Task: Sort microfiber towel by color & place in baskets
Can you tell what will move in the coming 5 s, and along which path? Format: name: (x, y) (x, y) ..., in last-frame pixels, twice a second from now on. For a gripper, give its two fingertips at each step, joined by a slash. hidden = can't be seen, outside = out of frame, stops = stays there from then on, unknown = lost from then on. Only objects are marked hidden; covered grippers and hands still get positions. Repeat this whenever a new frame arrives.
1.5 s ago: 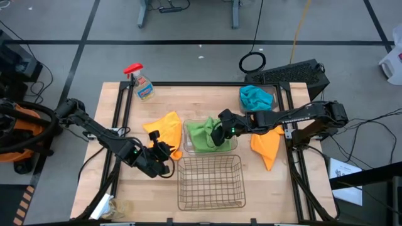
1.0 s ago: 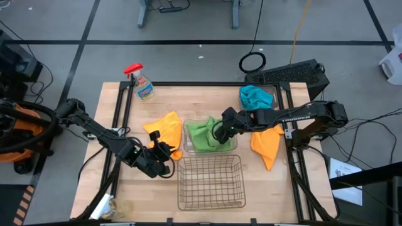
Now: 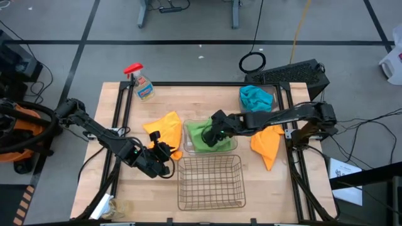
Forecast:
orange microfiber towel: (164, 136) (164, 136) (164, 136) (164, 136) (164, 136) (164, 136) (165, 137) (168, 139) (172, 142) (177, 145) (184, 162)
robot's left gripper: (175, 148)/(176, 150) (175, 149)/(175, 151) (175, 149)/(175, 151) (166, 144)/(167, 147) (157, 132)/(162, 138) (153, 135)/(159, 141) (150, 134)/(158, 142) (156, 139)/(156, 139) (157, 130)/(157, 130) (172, 137)/(172, 137) (177, 158)/(177, 158)
robot's right gripper: (209, 132)/(212, 130) (206, 135)/(207, 135) (205, 136)/(205, 135) (204, 135)/(205, 134) (218, 147)/(219, 144) (229, 152)/(230, 150) (229, 158)/(230, 156) (229, 157)/(230, 155) (229, 157)/(230, 155) (227, 158)/(228, 156) (225, 160)/(226, 157)

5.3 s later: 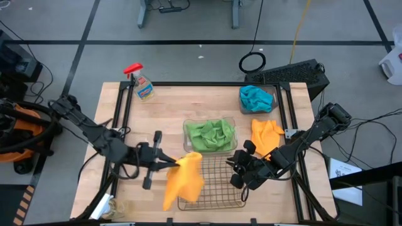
orange microfiber towel: (185, 180) (201, 178) (207, 175) (210, 175) (214, 177) stops
robot's left gripper: (180, 163)/(180, 163) (195, 174)/(195, 174) (206, 179)/(206, 179) (213, 180)/(213, 180) (214, 181)/(213, 183) (216, 181)/(214, 189) (211, 177)/(210, 185) (201, 169)/(201, 177) (196, 167)/(195, 173) (194, 165)/(194, 171) (194, 162)/(193, 168)
robot's right gripper: (226, 162)/(227, 159) (227, 161)/(228, 159) (229, 160)/(230, 158) (230, 160)/(231, 157) (237, 159)/(238, 157) (237, 158)/(238, 156) (254, 150)/(256, 148) (265, 152)/(266, 151) (266, 153)/(273, 148) (261, 154)/(271, 145) (252, 158)/(260, 150)

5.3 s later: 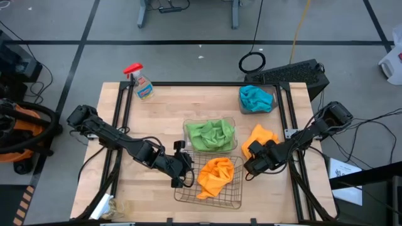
orange microfiber towel: (260, 144) (261, 146) (249, 150) (230, 159) (224, 168) (220, 174) (216, 176) (213, 178) stops
robot's left gripper: (194, 162)/(193, 168) (194, 162)/(194, 168) (193, 163)/(193, 169) (190, 168)/(190, 174) (188, 168)/(188, 174) (189, 165)/(190, 171) (189, 165)/(190, 171) (189, 168)/(189, 175) (188, 175)/(188, 182) (189, 172)/(189, 179) (192, 165)/(192, 171)
robot's right gripper: (252, 159)/(259, 153) (258, 156)/(258, 156) (254, 150)/(254, 150) (233, 162)/(233, 162) (232, 170)/(232, 170) (224, 176)/(224, 176) (213, 179)/(213, 179) (211, 179)/(211, 179) (210, 178)/(211, 177) (211, 180)/(215, 173) (223, 176)/(226, 167)

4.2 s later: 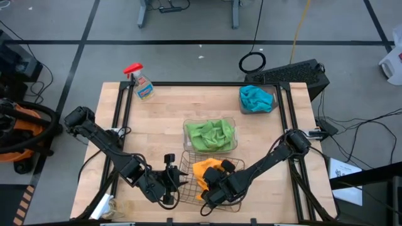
robot's left gripper: (188, 175)/(188, 182) (190, 170)/(190, 177) (194, 158)/(195, 164) (192, 153)/(193, 158) (193, 160)/(193, 161) (198, 156)/(198, 156) (202, 147)/(202, 147) (191, 145)/(191, 145) (179, 140)/(179, 140) (173, 141)/(173, 141) (170, 141)/(170, 141)
robot's right gripper: (210, 179)/(212, 175) (213, 183)/(216, 174) (227, 170)/(229, 163) (234, 158)/(234, 157) (239, 154)/(239, 154) (242, 155)/(242, 155) (245, 153)/(245, 153) (244, 154)/(244, 154) (245, 155)/(245, 155) stops

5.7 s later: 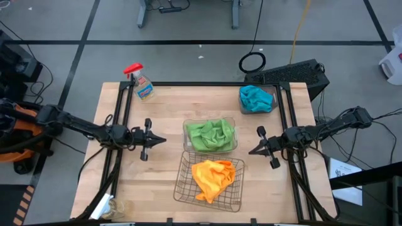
robot's left gripper: (166, 141)/(166, 141) (162, 136)/(162, 136) (158, 136)/(158, 136) stops
robot's right gripper: (249, 153)/(249, 153) (250, 153)/(250, 153) (253, 146)/(253, 146) (254, 143)/(254, 143) (253, 139)/(253, 139) stops

